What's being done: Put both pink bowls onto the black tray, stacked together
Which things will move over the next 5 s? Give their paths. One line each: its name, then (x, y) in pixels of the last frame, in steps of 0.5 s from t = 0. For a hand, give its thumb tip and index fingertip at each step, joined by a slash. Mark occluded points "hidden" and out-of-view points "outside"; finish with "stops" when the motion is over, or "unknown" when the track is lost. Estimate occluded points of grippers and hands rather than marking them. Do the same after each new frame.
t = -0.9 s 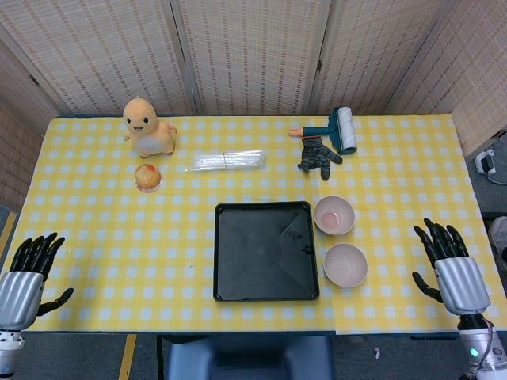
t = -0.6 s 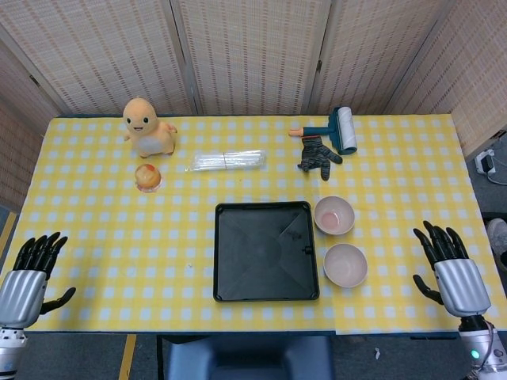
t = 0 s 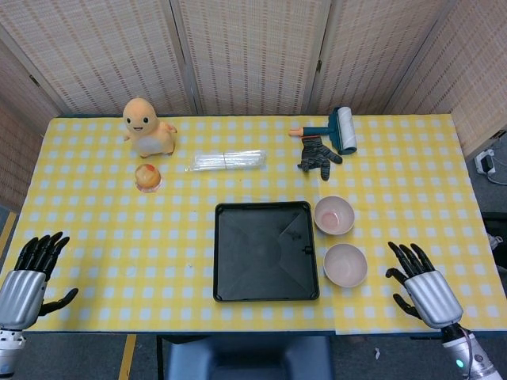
pale pink bowl: (345, 265) (345, 265) (346, 261) (337, 253) (299, 244) (276, 242) (270, 241) stops
left robot hand: (77, 289)/(69, 237) (68, 291)/(56, 238) (68, 290)/(56, 237) (67, 289)/(54, 236) (60, 289)/(44, 236) (54, 288)/(35, 235) (54, 287)/(36, 234) (63, 289)/(48, 236) stops
right robot hand: (394, 294)/(387, 275) (366, 287)/(360, 274) (355, 283)/(355, 277) (344, 275)/(345, 272) (312, 265)/(309, 263) (289, 261)/(285, 259) (290, 256)/(272, 234) (336, 242)/(321, 215) (349, 238)/(339, 221) (341, 236)/(337, 230) (334, 233)/(330, 226)

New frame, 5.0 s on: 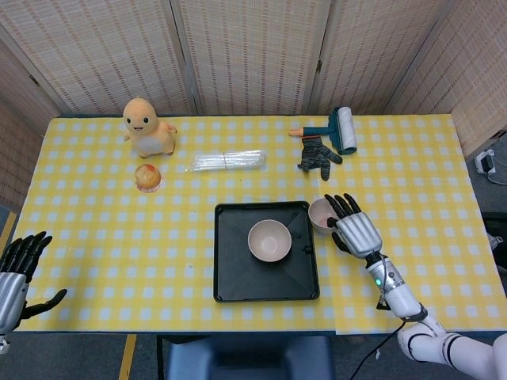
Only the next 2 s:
pink bowl with darker pink bottom: (327, 216) (285, 218) (265, 227) (266, 234) (268, 237)
left robot hand: (66, 290)/(52, 237) (64, 291)/(48, 237) (57, 289)/(38, 236) stops
right robot hand: (334, 233)/(330, 226) (307, 237)/(299, 230) (284, 241)/(279, 237) (283, 248)/(277, 242) (289, 253)/(275, 239)

